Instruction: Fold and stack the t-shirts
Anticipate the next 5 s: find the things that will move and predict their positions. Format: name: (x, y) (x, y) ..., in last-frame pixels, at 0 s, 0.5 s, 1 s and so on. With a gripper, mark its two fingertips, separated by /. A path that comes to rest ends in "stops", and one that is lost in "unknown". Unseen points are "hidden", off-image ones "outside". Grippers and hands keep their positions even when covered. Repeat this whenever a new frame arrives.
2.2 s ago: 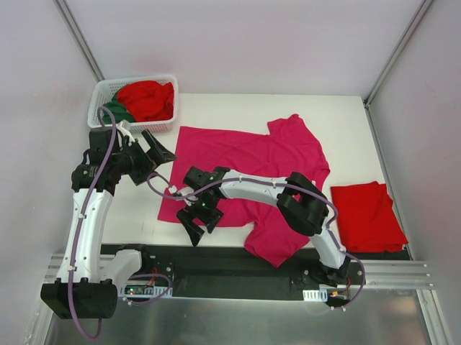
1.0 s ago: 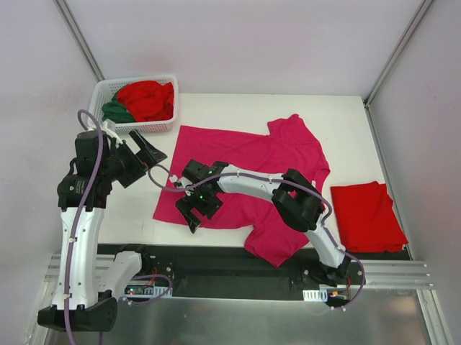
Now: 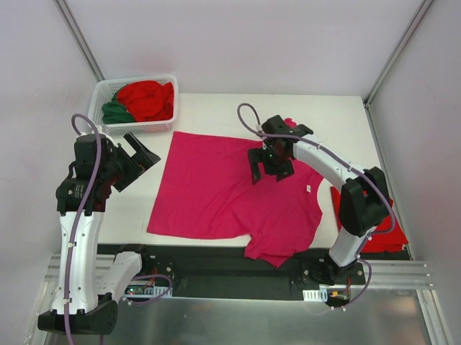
pink t-shirt: (243, 190) (243, 190) (243, 190) (242, 189) (245, 184) (249, 180) stops
robot's right gripper: (253, 183)/(275, 180) (277, 183)/(300, 184) (286, 188)/(309, 188) (280, 171)/(302, 171) (286, 160)/(307, 161) (292, 159)/(314, 162) (278, 189)/(301, 187) (280, 196)/(304, 194) (291, 203)/(314, 205) (293, 209)/(317, 210) (282, 152)/(305, 154)

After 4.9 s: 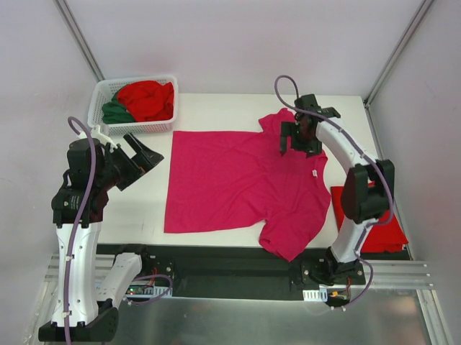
pink t-shirt: (251, 183) (251, 183) (254, 181) (258, 178) (259, 177) (259, 177) (257, 173) (254, 171) stops
robot's left gripper: (141, 171)/(161, 155) (142, 170)/(162, 154) (142, 167)/(162, 151) (141, 167)/(162, 150) (139, 168)/(160, 152) (140, 174)/(161, 160) (141, 174)/(161, 160) (143, 174)/(164, 160) (163, 136)/(183, 122) (196, 127)/(219, 124) (185, 138)/(207, 134)
robot's right gripper: (283, 155)/(307, 157) (283, 147)/(303, 152) (283, 138)/(302, 143) (293, 136)/(312, 142) (255, 130)/(273, 135) (215, 151)/(231, 154) (211, 142)/(226, 147) (208, 138)/(222, 144) (230, 118)/(245, 122) (262, 168)/(282, 170) (270, 182)/(291, 183)

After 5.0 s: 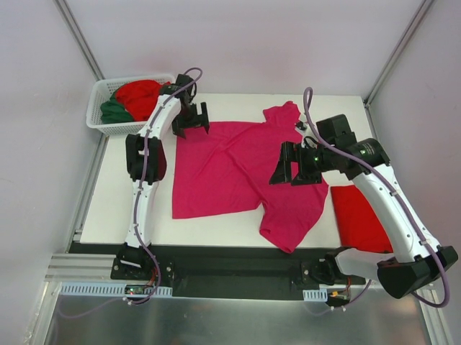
robot's left gripper: (186, 138)/(207, 133) (196, 137)/(216, 130) (201, 144)/(221, 140) (197, 143)/(218, 140) (191, 142)/(212, 138) (223, 152)/(244, 147) (213, 159)/(235, 155) (211, 153)/(233, 152) (213, 149)/(222, 149) (215, 150)/(224, 150) (222, 152)/(222, 152)
robot's right gripper: (271, 182)/(291, 183) (271, 185)/(292, 185) (272, 191)/(293, 192) (277, 193)/(298, 194) (278, 200)/(300, 202) (274, 207)/(295, 209) (272, 202)/(292, 203) (275, 208)/(296, 208) (276, 210)/(297, 211) (276, 211)/(297, 211) (277, 214)/(297, 215)

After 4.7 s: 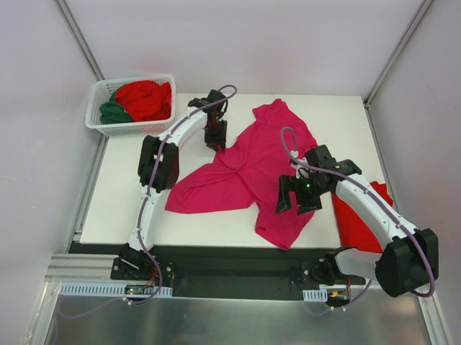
pink t-shirt: (259, 175) (259, 175) (254, 170) (250, 172) (249, 173) (250, 173) (249, 173) (248, 173) (245, 174) stops
robot's left gripper: (219, 151)/(224, 151) (218, 151)/(219, 151) (202, 119)/(203, 119) (179, 108)/(194, 108) (182, 123)/(206, 123) (186, 171)/(209, 171) (191, 165)/(214, 164) (192, 170)/(214, 169) (178, 169)/(200, 167) (161, 167)/(184, 167) (171, 157)/(195, 154)
robot's right gripper: (276, 212)/(297, 213) (277, 216)/(298, 216) (278, 219)/(299, 220) (279, 225)/(300, 226) (279, 226)/(300, 226) (277, 224)/(297, 225) (275, 224)/(295, 224) (274, 221)/(295, 221) (275, 221)/(296, 221) (265, 184)/(286, 182) (247, 145)/(267, 143)

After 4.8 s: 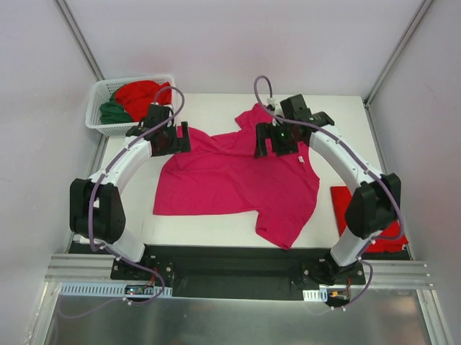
robot's left gripper: (165, 153)/(189, 150) (185, 178)/(207, 173) (206, 184)/(226, 180) (202, 194)/(222, 191) (193, 190)/(215, 188) (177, 199)/(200, 196) (172, 202)/(195, 199) (170, 209)/(193, 205) (165, 214)/(190, 211) (165, 212)/(189, 208) (165, 209)/(190, 206)
robot's right gripper: (255, 157)/(276, 155) (234, 153)/(251, 154) (234, 145)/(251, 149) (232, 141)/(248, 144) (233, 140)/(249, 143) (217, 123)/(229, 130) (210, 137)/(222, 144) (210, 136)/(223, 142) (211, 130)/(224, 135) stops

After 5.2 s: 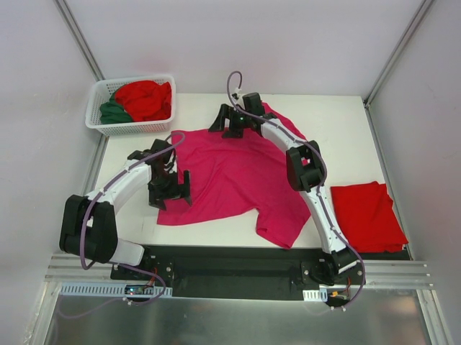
pink t-shirt: (243, 174) (249, 165) (249, 164) stops
robot's left gripper: (166, 209)/(190, 204) (166, 210)/(190, 206) (171, 204)/(196, 200) (185, 160)/(208, 155) (207, 148)/(225, 141) (210, 156)/(227, 148) (208, 163)/(226, 154) (207, 170)/(225, 161) (207, 173)/(225, 164) (202, 183)/(220, 174) (200, 185)/(218, 175)
robot's right gripper: (210, 131)/(224, 136) (225, 117)/(238, 124) (220, 100)/(228, 110) (255, 101)/(271, 109) (270, 144)/(288, 150) (279, 130)/(296, 136) (285, 132)/(301, 141) (292, 128)/(307, 139) (297, 125)/(312, 137) (297, 124)/(312, 135) (282, 123)/(297, 133)

